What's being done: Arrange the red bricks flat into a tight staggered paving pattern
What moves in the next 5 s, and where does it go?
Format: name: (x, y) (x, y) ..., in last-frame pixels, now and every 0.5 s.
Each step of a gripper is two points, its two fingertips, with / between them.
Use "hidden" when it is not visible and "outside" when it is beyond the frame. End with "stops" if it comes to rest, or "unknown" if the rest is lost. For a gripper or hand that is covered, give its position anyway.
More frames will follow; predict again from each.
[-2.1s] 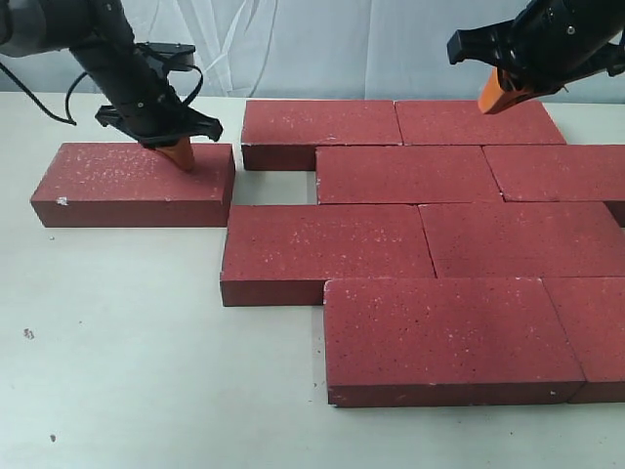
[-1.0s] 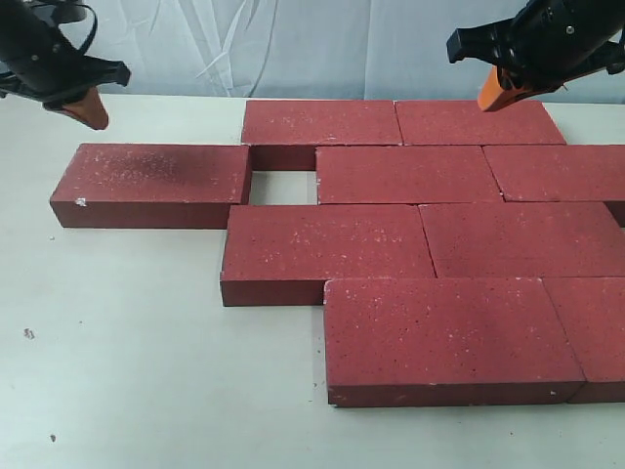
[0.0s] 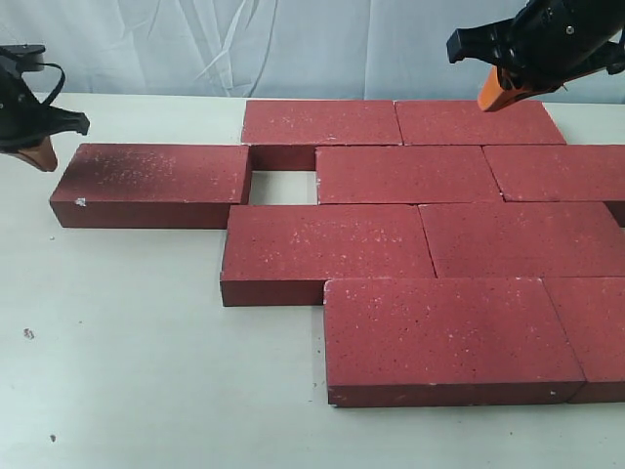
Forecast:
red brick with white chip: (153, 185) (180, 185) (207, 185) (228, 186) stops
robot's left gripper: (53, 165)/(53, 165) (87, 183)/(87, 183) (117, 186)/(117, 186) (139, 184)/(139, 184) (136, 181)/(136, 181) (122, 142)/(122, 141) (111, 110)/(111, 110) (108, 151)/(108, 151) (44, 223)/(44, 223) (38, 216)/(38, 216) (38, 216)/(38, 216)
robot's right gripper: (483, 106)/(483, 106) (483, 105)/(483, 105) (483, 104)/(483, 104) (483, 103)/(483, 103) (483, 103)/(483, 103) (484, 108)/(484, 108) (486, 195)/(486, 195) (517, 235)/(517, 235) (614, 208)/(614, 208) outside outside

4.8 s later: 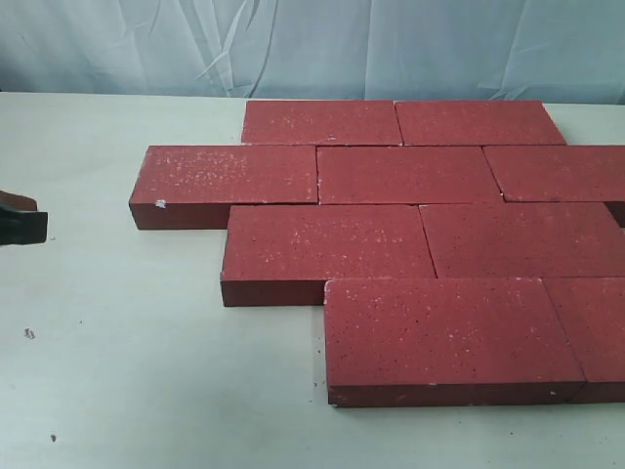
robot's left gripper: (38, 216)/(38, 216) (38, 216)/(38, 216) (38, 216)/(38, 216) (38, 216)/(38, 216) (37, 216)/(38, 216) (37, 216)/(38, 216) (37, 216)/(38, 216) outside outside outside outside

